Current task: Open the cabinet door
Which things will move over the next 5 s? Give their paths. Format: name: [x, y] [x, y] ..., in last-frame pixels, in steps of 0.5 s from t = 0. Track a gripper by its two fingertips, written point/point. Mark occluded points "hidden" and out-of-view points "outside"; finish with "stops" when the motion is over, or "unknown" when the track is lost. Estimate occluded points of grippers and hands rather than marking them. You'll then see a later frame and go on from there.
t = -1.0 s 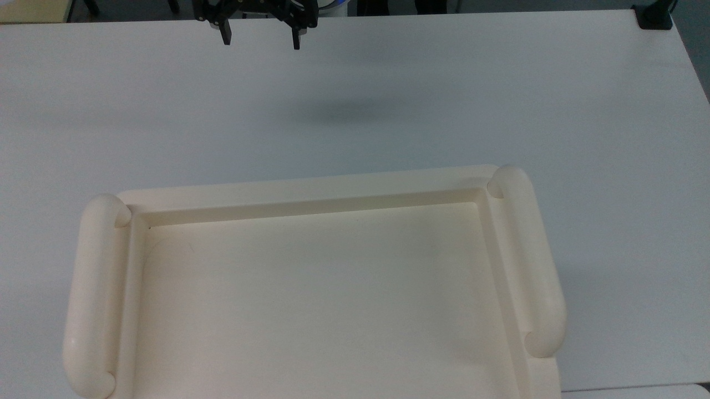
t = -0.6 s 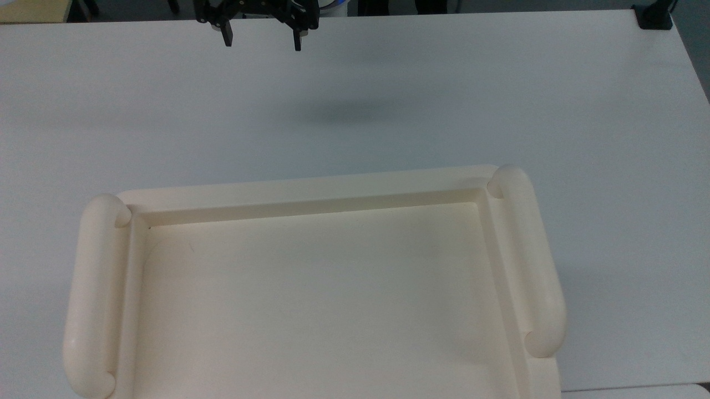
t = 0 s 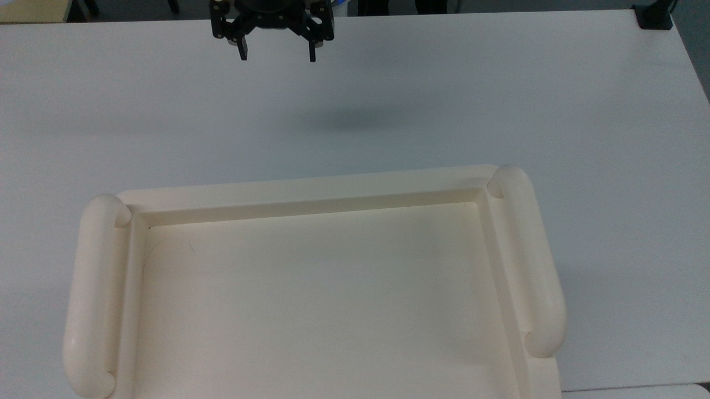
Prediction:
cream cabinet door: hidden hidden hidden hidden hidden hidden hidden hidden [308, 197] [280, 166] [250, 150]
gripper: [249, 58]/[311, 60] [254, 79]/[321, 79] [323, 127]/[395, 120] [365, 173]/[443, 167] [371, 204]/[446, 199] [393, 211]/[440, 208] [405, 216]/[430, 215] [415, 215]/[427, 215] [386, 163]/[405, 164] [280, 72]/[349, 80] [249, 5]/[322, 9]

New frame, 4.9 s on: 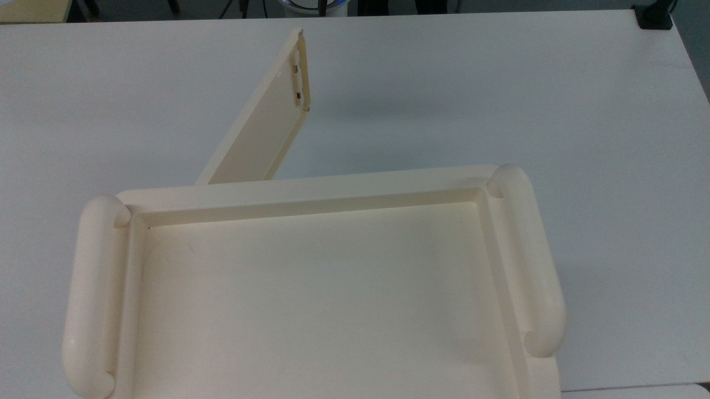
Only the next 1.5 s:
cream cabinet door: [253, 151] [232, 145] [208, 144] [173, 147]
gripper: [248, 9]/[320, 14] [272, 14]/[350, 12] [246, 43]/[319, 45] [242, 59]/[310, 61]

